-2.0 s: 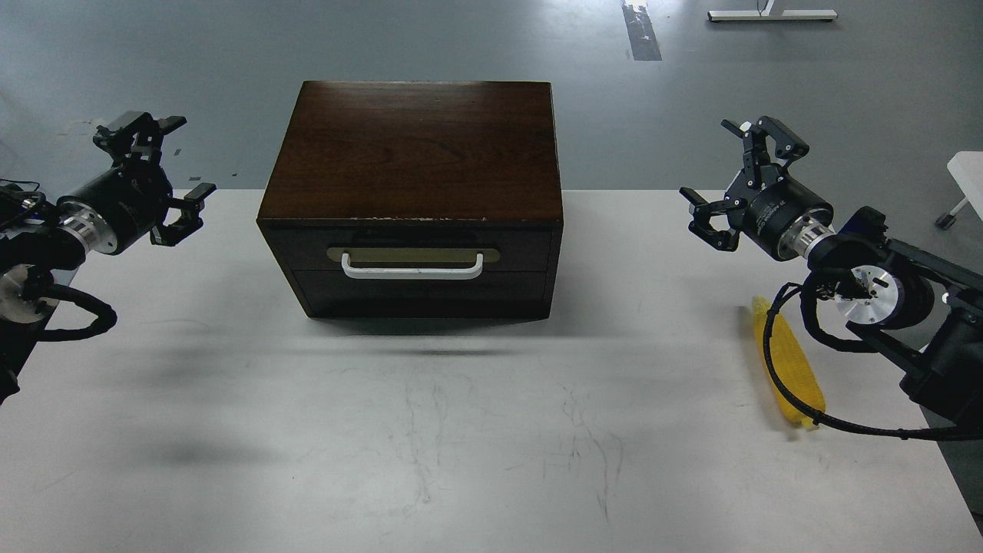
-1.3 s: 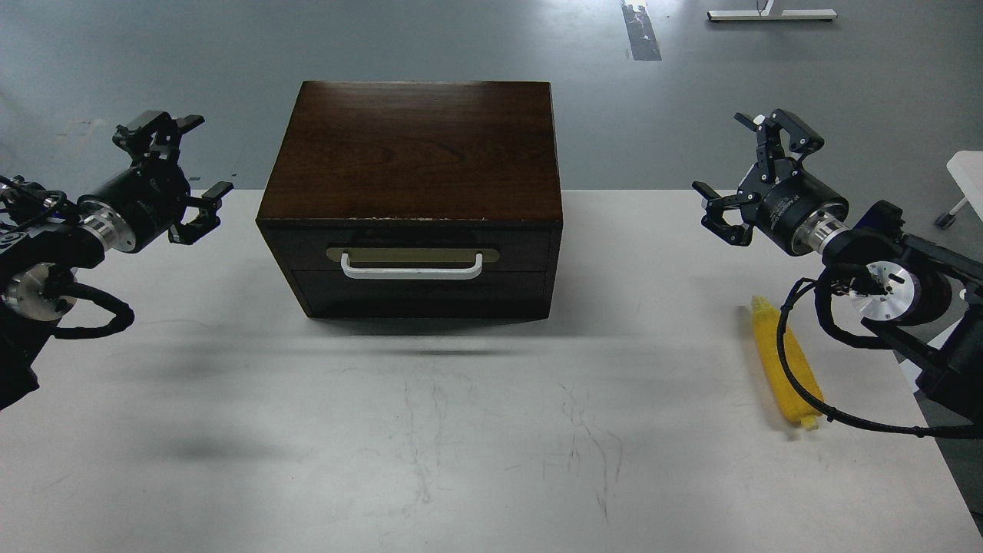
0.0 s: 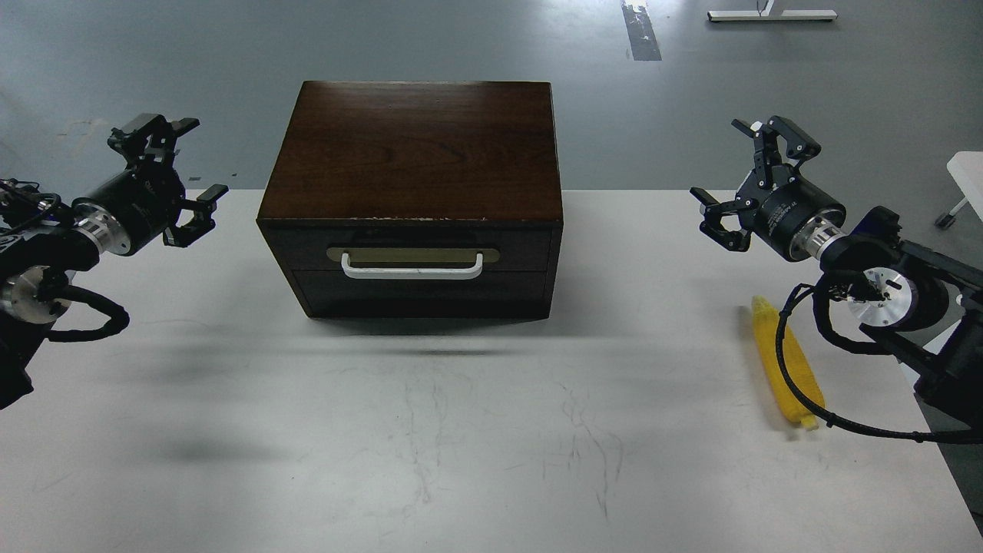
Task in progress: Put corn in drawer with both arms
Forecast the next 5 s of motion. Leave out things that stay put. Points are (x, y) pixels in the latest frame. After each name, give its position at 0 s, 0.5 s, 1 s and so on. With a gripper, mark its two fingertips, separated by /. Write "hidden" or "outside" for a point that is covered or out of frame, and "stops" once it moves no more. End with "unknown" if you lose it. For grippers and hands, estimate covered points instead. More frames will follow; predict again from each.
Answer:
robot's left gripper: (183, 110)/(214, 172) (133, 55)/(162, 117) (274, 57)/(239, 52) (411, 269)/(385, 199) (414, 291)/(393, 229) (412, 302)/(394, 247) (435, 300)/(418, 244) (437, 306)/(419, 254) (435, 316)/(418, 264) stops
robot's right gripper: (743, 113)/(701, 175) (745, 110)/(704, 173) (757, 112)/(715, 174) (771, 111)/(728, 174) (769, 112)/(726, 174) (769, 121)/(727, 182) (769, 131)/(728, 191) stops

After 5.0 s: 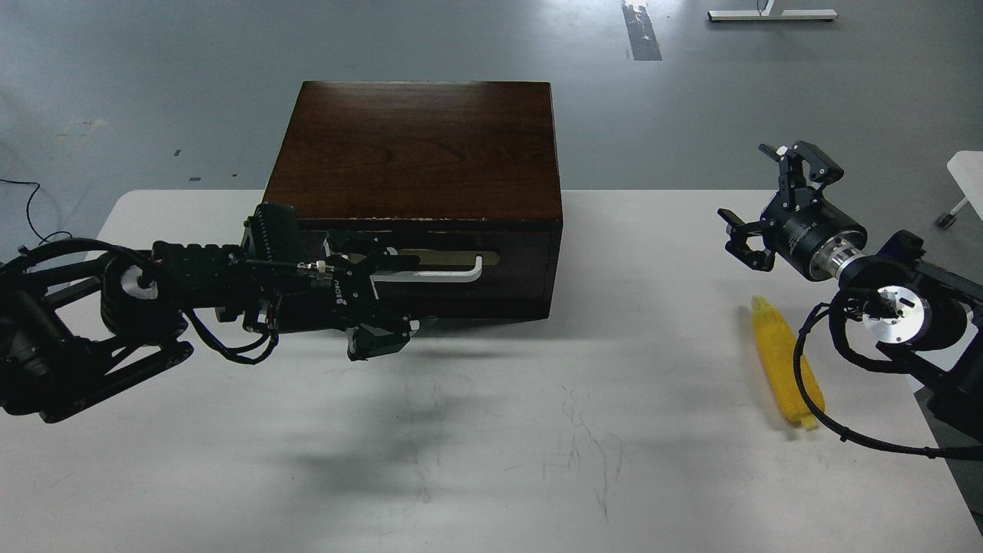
robot's left gripper: (435, 315)/(419, 263) (437, 314)/(421, 261) (435, 314)/(420, 261) (435, 317)/(420, 264) (438, 329)/(424, 276) (433, 330)/(419, 275) (431, 341)/(418, 285) (418, 352)/(405, 294) (414, 359)/(401, 302) (419, 353)/(406, 295) (428, 346)/(416, 289)
robot's right gripper: (770, 138)/(729, 197) (769, 143)/(729, 201) (770, 143)/(729, 202) (770, 145)/(730, 204) (771, 150)/(731, 208) (771, 151)/(731, 209) (770, 155)/(730, 212) (769, 160)/(729, 217) (773, 162)/(733, 219) stops

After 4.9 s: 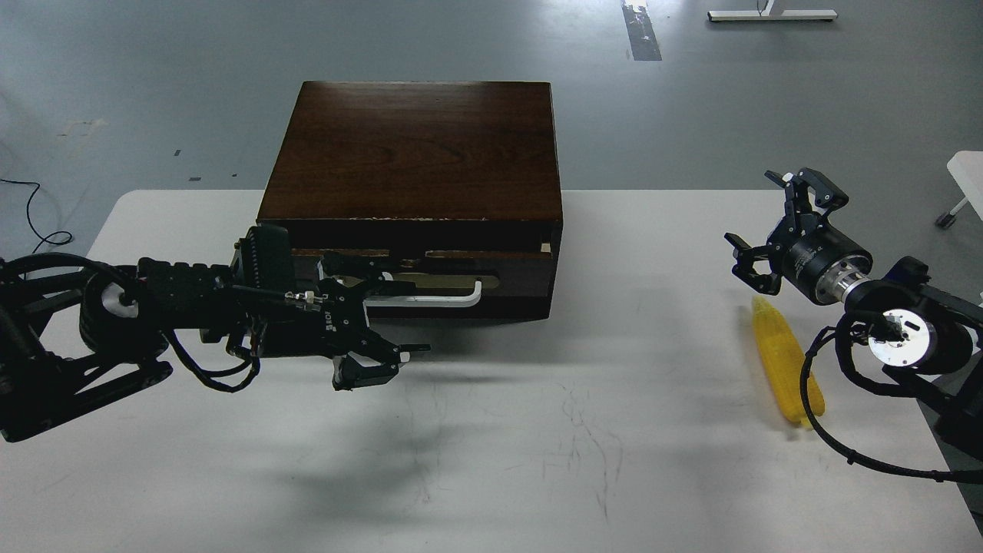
wooden drawer with white handle: (409, 272) (409, 273) (409, 278) (408, 283) (407, 288) (407, 290) (407, 293) (407, 297) stops
robot's left gripper: (426, 348)/(414, 291) (426, 351)/(413, 294) (427, 361)/(415, 303) (426, 375)/(415, 315) (418, 391)/(407, 331) (420, 397)/(410, 337) (424, 406)/(415, 344) (427, 412)/(419, 349) (425, 423)/(417, 359) (433, 432)/(426, 366) (438, 428)/(432, 360)

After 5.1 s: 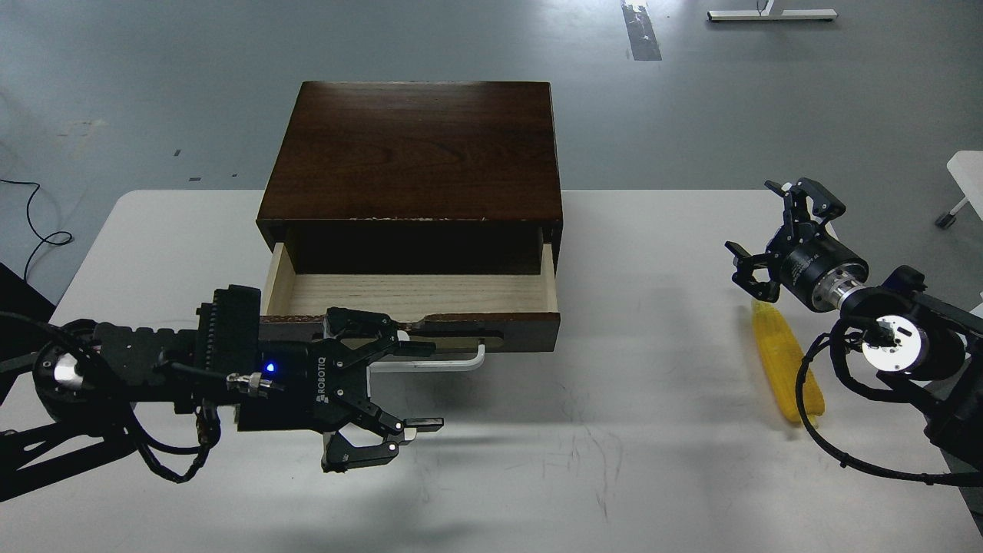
yellow corn cob: (788, 364) (788, 364) (788, 364) (788, 364) (788, 364) (788, 364) (785, 349) (759, 226) (658, 116) (509, 171) (441, 240)
robot's left gripper: (440, 425)/(434, 356) (431, 354)/(420, 263) outside/(261, 16) (147, 48)/(167, 112) (149, 90)/(171, 151) (154, 86)/(175, 147) (155, 83)/(177, 143) (151, 81)/(173, 141) (148, 76)/(170, 136) (135, 68)/(158, 130) (111, 63)/(136, 126)
robot's right gripper: (776, 175)/(737, 230) (773, 177)/(735, 232) (778, 157)/(748, 218) (824, 163)/(837, 214) (824, 269)/(880, 257) (787, 325)/(835, 315) (764, 353)/(795, 350) (769, 323)/(783, 321) (682, 132)/(694, 115) (500, 191)/(505, 167) (453, 253)/(457, 220)

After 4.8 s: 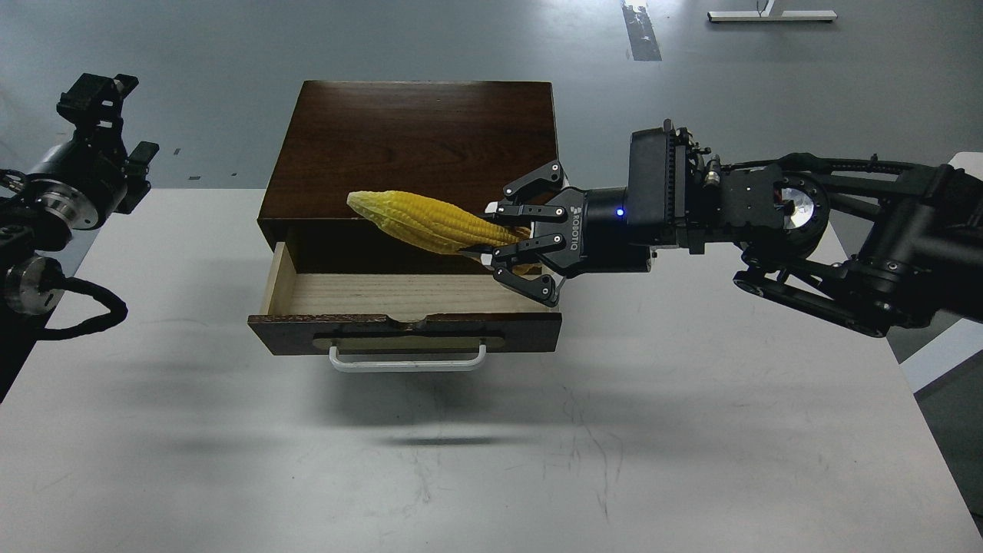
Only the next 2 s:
yellow corn cob: (442, 227) (439, 268) (427, 292) stops
robot's left gripper: (117, 65)/(141, 127) (105, 61)/(130, 123) (95, 58)/(121, 121) (93, 50)/(124, 115) (95, 50)/(128, 115)
robot's right gripper: (462, 245)/(466, 216) (453, 283)/(460, 214) (446, 285)/(456, 209) (425, 88)/(471, 40) (704, 51)/(708, 116)

